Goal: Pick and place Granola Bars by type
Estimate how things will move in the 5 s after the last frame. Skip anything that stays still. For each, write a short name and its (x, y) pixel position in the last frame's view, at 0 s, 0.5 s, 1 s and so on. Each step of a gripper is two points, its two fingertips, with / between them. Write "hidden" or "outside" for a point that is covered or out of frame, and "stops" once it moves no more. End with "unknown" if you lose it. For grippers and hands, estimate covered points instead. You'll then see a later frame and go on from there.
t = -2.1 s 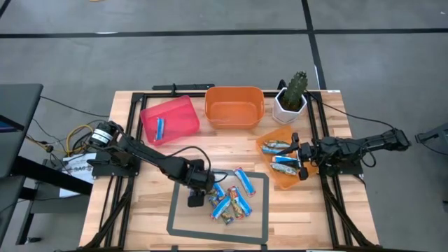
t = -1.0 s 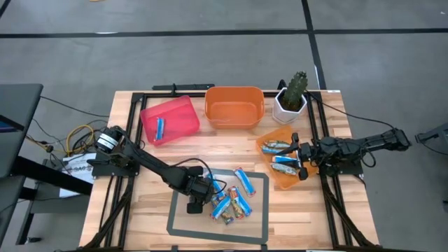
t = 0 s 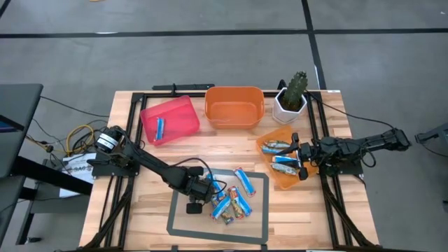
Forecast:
purple granola bar: (203, 191) (212, 164) (222, 138) (223, 109) (225, 103) (230, 94) (229, 95) (228, 102) (227, 111) stops
robot's left gripper: (202, 193)/(201, 194) (207, 186)/(207, 187) (217, 141)/(218, 142) (220, 111)/(221, 112) (223, 104)/(223, 105) (229, 99)/(230, 100) (228, 101)/(228, 101) (224, 100)/(227, 102) (228, 101)/(231, 103) (237, 119)/(239, 124) (229, 171)/(227, 177)

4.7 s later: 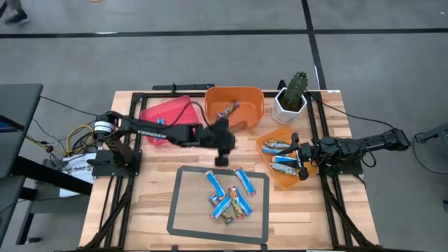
blue granola bar: (215, 184) (215, 184) (215, 184) (215, 184) (215, 184) (215, 184) (216, 184) (224, 179) (236, 158) (248, 141) (258, 133)
robot's left gripper: (237, 141)/(237, 146) (221, 183)/(218, 188) (218, 181)/(215, 186) (217, 179)/(212, 186) (217, 178)/(212, 184) (215, 183)/(212, 185) (215, 182)/(214, 183) (223, 179)/(222, 181) (241, 158)/(241, 160) (246, 141)/(247, 143) (251, 132)/(251, 134)

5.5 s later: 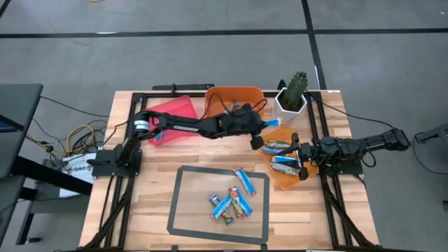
blue granola bar: (268, 124) (271, 130) (273, 136) (274, 142) (275, 147) stops
robot's left gripper: (267, 124)/(268, 125) (271, 129)/(271, 131) (272, 137)/(273, 138) (272, 140)/(273, 142) (271, 138)/(272, 143) (270, 141)/(271, 146) (244, 153)/(244, 158) (225, 182)/(223, 188) (222, 188)/(220, 193) (220, 193)/(218, 198) (219, 187)/(216, 192)

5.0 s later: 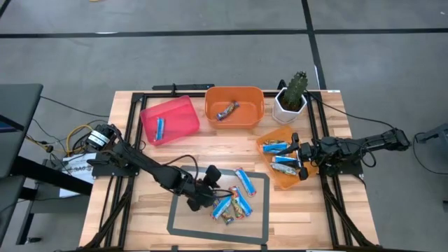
purple granola bar: (221, 209) (221, 209) (221, 209) (221, 209) (221, 209) (220, 210) (220, 211) (220, 210) (219, 210) (217, 207) (210, 196)
blue granola bar: (221, 207) (221, 207) (221, 207) (221, 207) (221, 207) (222, 207) (222, 206) (222, 206) (222, 205) (221, 203) (217, 199)
robot's left gripper: (220, 188)/(217, 192) (214, 189)/(210, 192) (214, 191)/(210, 194) (213, 194)/(209, 196) (215, 204)/(211, 206) (220, 200)/(216, 203) (220, 200)/(214, 205) (219, 200)/(213, 204) (216, 199)/(214, 201) (216, 198)/(215, 199) (211, 183)/(209, 184)

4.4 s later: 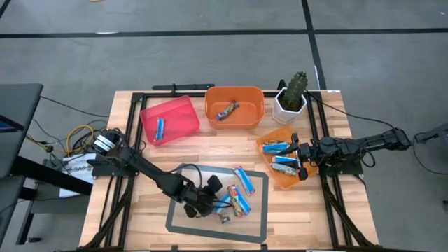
purple granola bar: (218, 209) (211, 197) (203, 186) (203, 174) (209, 157) (221, 133) (229, 113) (231, 104) (232, 105) (233, 109) (234, 114)
blue granola bar: (221, 204) (217, 200) (214, 195) stops
robot's left gripper: (216, 198)/(215, 200) (212, 184)/(211, 186) (200, 176)/(198, 178) (194, 169)/(193, 171) (201, 154)/(200, 157) (211, 130)/(212, 132) (222, 113)/(223, 115) (223, 106)/(225, 107) (224, 109)/(226, 110) stops

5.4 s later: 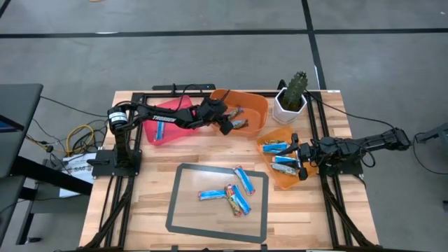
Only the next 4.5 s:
robot's left gripper: (226, 111)/(229, 115) (232, 106)/(236, 113) (238, 110)/(240, 117) (245, 152)/(244, 161) (230, 191)/(225, 198) (215, 192)/(212, 199) (213, 187)/(213, 195) (212, 192)/(212, 200) (213, 190)/(213, 197) (213, 195)/(213, 196)

